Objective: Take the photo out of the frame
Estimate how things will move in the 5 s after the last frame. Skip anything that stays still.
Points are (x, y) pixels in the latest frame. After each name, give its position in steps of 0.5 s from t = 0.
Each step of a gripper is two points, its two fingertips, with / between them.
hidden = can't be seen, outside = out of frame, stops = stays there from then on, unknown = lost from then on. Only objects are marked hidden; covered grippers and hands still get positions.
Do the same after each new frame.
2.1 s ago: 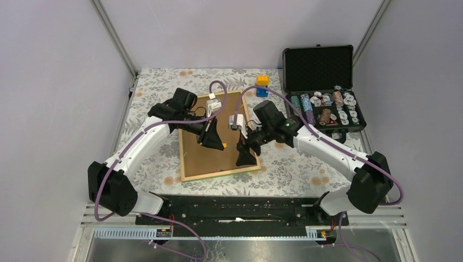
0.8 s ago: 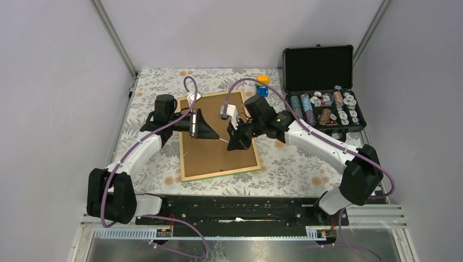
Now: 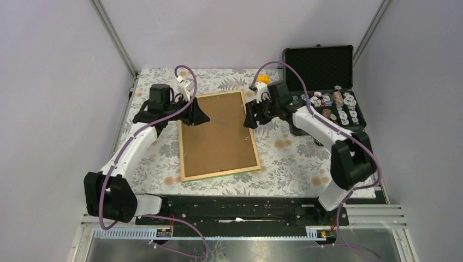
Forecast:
small orange-handled screwdriver: (213, 121) (221, 107) (232, 105) (234, 104) (235, 103) (236, 103) (235, 103) (234, 102) (230, 101) (223, 99) (218, 97)
robot's left gripper: (207, 118)/(209, 119) (218, 105)/(220, 106) (229, 102)/(231, 104) (232, 101)/(235, 102) (233, 102)/(236, 103) (234, 101)/(236, 102) (231, 98)/(234, 100) (230, 98)/(233, 99) (228, 97)/(231, 98) (219, 93)/(221, 94) (214, 92)/(217, 93)

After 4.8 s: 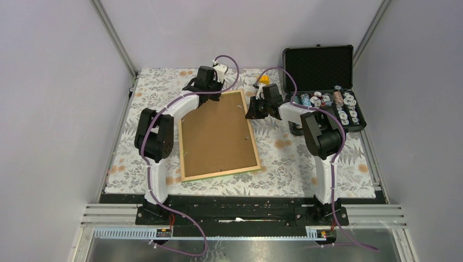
robot's left gripper: (217, 93)/(219, 94) (213, 92)/(216, 93) (212, 93)/(215, 95) (208, 94)/(211, 95) (208, 96)/(210, 97) (208, 96)/(211, 97) (212, 94)/(215, 95) (214, 93)/(216, 94) (213, 94)/(216, 95) (211, 94)/(214, 95) (209, 97)/(212, 99)

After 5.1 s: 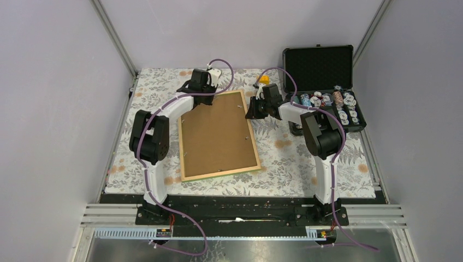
small orange-handled screwdriver: (213, 98) (213, 98) (198, 101) (188, 111) (181, 119) hidden hidden hidden hidden hidden hidden
robot's left gripper: (209, 98)/(211, 99) (209, 99)/(212, 100) (198, 94)/(201, 96) (182, 112)/(185, 114) (175, 113)/(178, 115) (177, 117)/(179, 119) (179, 118)/(182, 120) stops
robot's right gripper: (246, 118)/(249, 117) (246, 118)/(249, 117) (244, 120)/(253, 119) (246, 126)/(260, 125) (247, 128)/(259, 127) stops

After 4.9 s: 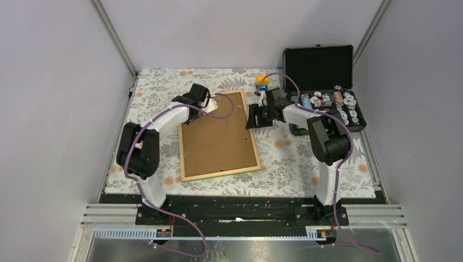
robot's left gripper: (181, 115)/(182, 118) (183, 119)/(184, 122) (185, 120)/(186, 124) (187, 128)/(189, 131) (179, 146)/(181, 149) (180, 146)/(181, 150) (182, 147)/(184, 150) (182, 147)/(183, 151) (183, 150)/(184, 154) (186, 153)/(188, 156) (188, 153)/(189, 157)

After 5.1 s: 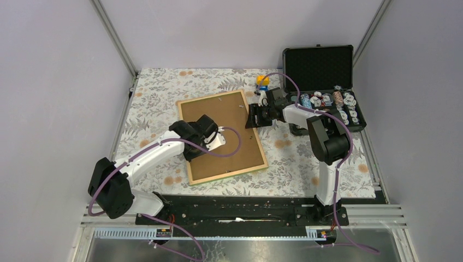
wooden picture frame: (219, 135) (219, 135) (219, 135) (219, 135) (219, 135) (219, 135) (219, 134) (215, 129) stops
robot's left gripper: (188, 153)/(189, 157) (188, 154)/(189, 157) (189, 155)/(190, 159) (197, 152)/(198, 156) (208, 153)/(209, 157) (217, 158)/(218, 161) (217, 162)/(218, 165) (215, 156)/(216, 160) (217, 154)/(218, 157) (218, 155)/(219, 158) (212, 146)/(213, 149)
robot's right gripper: (246, 128)/(256, 127) (245, 128)/(256, 127) (248, 134)/(259, 133) (248, 136)/(259, 135) (251, 141)/(263, 139) (257, 154)/(267, 151) (257, 153)/(263, 151) (255, 138)/(258, 136) stops

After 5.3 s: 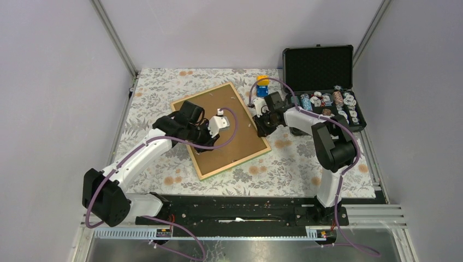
robot's left gripper: (212, 146)/(213, 149) (206, 136)/(207, 139) (201, 137)/(203, 140) (207, 150)/(207, 153) (218, 150)/(218, 153) (220, 152)/(220, 155) (222, 152)/(221, 155) (224, 154)/(224, 158) (228, 153)/(227, 156) (227, 151)/(227, 155) (221, 152)/(222, 156)
robot's right gripper: (260, 136)/(262, 134) (260, 139)/(272, 129) (265, 142)/(277, 131) (259, 137)/(271, 126) (258, 137)/(269, 129) (260, 141)/(270, 135) (263, 147)/(270, 143) stops

